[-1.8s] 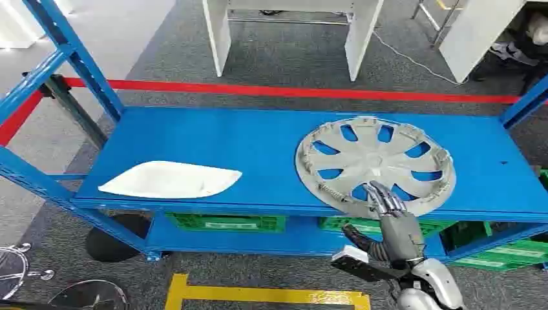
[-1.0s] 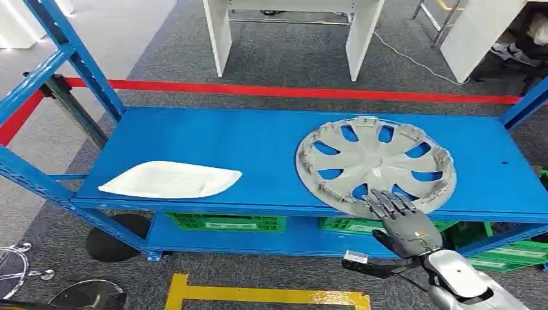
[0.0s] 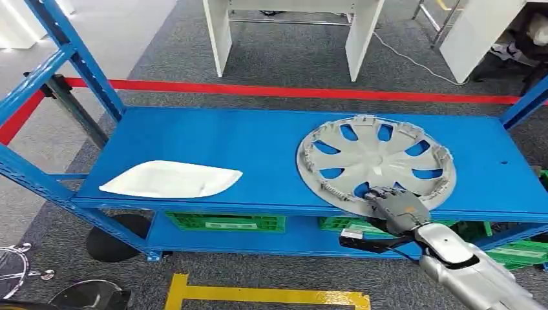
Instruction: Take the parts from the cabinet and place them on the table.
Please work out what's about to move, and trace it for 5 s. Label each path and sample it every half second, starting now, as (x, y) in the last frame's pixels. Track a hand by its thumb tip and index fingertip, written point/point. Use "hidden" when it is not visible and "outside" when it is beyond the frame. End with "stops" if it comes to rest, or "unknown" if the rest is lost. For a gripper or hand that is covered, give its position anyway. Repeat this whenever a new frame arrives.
gray wheel cover: (376, 165) (362, 175) (348, 186) (337, 195) (351, 185) (361, 183) (364, 184) (361, 183) (358, 181) (355, 181) (366, 178)
right robot hand: (363, 211)/(366, 196) (367, 217)/(368, 204) (371, 224)/(371, 211) (384, 231)/(391, 211) (415, 224)/(441, 204) (424, 225)/(456, 207) (426, 227)/(458, 209) (426, 226)/(457, 206) (426, 224)/(456, 202) (426, 225)/(456, 201) (433, 222)/(468, 203)

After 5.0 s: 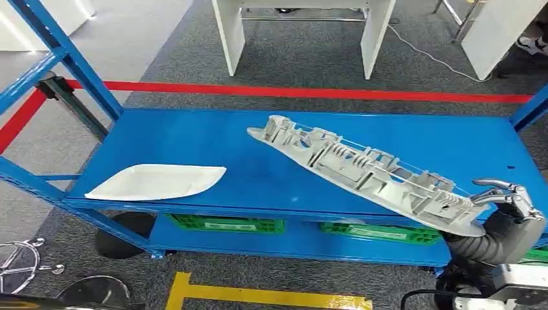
right robot hand: (433, 222)/(468, 203) (432, 225)/(466, 205) (433, 227)/(466, 206) (437, 227)/(471, 206) (440, 228)/(475, 206) (444, 230)/(477, 207) (446, 234)/(478, 208) stops

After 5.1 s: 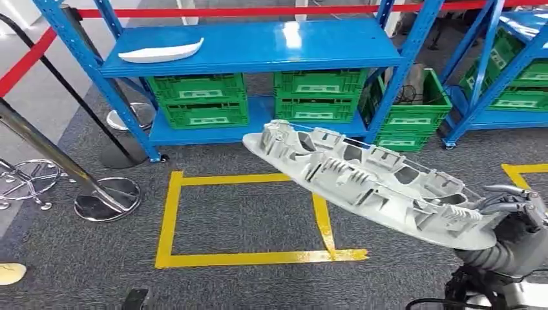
gray wheel cover: (371, 187) (369, 189) (369, 190) (372, 192) (374, 194) (383, 202) (394, 212) (402, 218) (406, 219) (411, 220) (414, 220)
right robot hand: (444, 236)/(478, 209) (443, 238)/(476, 212) (444, 241)/(476, 215) (449, 245)/(482, 217) (454, 248)/(487, 220) (466, 259)/(498, 227) (480, 271)/(511, 235) (490, 279)/(521, 242) (496, 282)/(525, 244) (502, 284)/(530, 247) (505, 285)/(533, 248)

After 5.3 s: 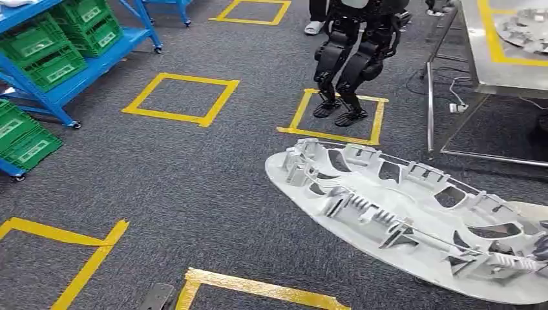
gray wheel cover: (414, 219) (419, 223) (429, 226) (442, 227) (444, 225) (445, 221) (447, 218) (449, 215) (447, 214) (434, 215) (422, 216)
right robot hand: (505, 284)/(533, 247) (510, 290)/(541, 254) (516, 295)/(546, 258) outside outside outside outside outside outside outside (510, 287)/(540, 249)

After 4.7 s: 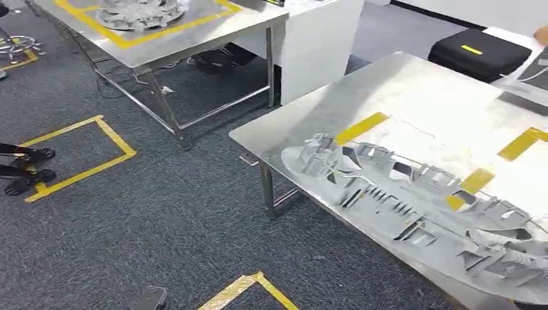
gray wheel cover: (425, 218) (420, 215) (409, 213) (414, 212) (397, 215) (384, 219) (407, 180) (416, 149) (412, 138) (382, 135) (366, 136)
right robot hand: (513, 289)/(545, 252) (509, 285)/(538, 247) (498, 282)/(527, 244) (500, 276)/(532, 240) (471, 260)/(501, 235) (450, 254)/(471, 231) (450, 219)/(471, 196) (451, 178)/(463, 160) (441, 160)/(446, 146) (407, 155)/(406, 140) (391, 156)/(390, 142)

